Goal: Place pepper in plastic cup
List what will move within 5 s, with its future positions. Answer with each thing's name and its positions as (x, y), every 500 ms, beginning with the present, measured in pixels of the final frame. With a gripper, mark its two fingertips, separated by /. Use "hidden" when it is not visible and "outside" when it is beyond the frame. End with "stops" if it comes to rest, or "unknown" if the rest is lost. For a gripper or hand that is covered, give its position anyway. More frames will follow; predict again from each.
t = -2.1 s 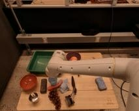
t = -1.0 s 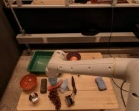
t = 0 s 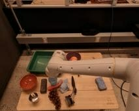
robot's right gripper: (50, 75)/(48, 74) (52, 76)/(50, 75) (56, 78)/(55, 76) (59, 77)/(58, 74) (67, 79)/(62, 71) (66, 84)/(59, 73) (65, 86)/(57, 75) (63, 85)/(58, 78) (61, 82)/(60, 80) (61, 83)/(59, 79) (64, 86)/(57, 76)

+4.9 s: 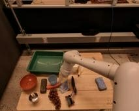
red chili pepper: (55, 86) (55, 87) (55, 87) (55, 87) (54, 87) (53, 84) (52, 77) (55, 74) (55, 74) (55, 75) (55, 75)
robot's right gripper: (63, 85)/(57, 77) (64, 86)/(56, 76) (64, 86)/(56, 76) (62, 84)/(58, 79) (60, 82)/(60, 81) (60, 80)/(59, 80) (59, 73)/(59, 72) (62, 69)/(62, 68) (61, 70)/(61, 69) (61, 70)/(60, 70) (61, 72)/(59, 68)

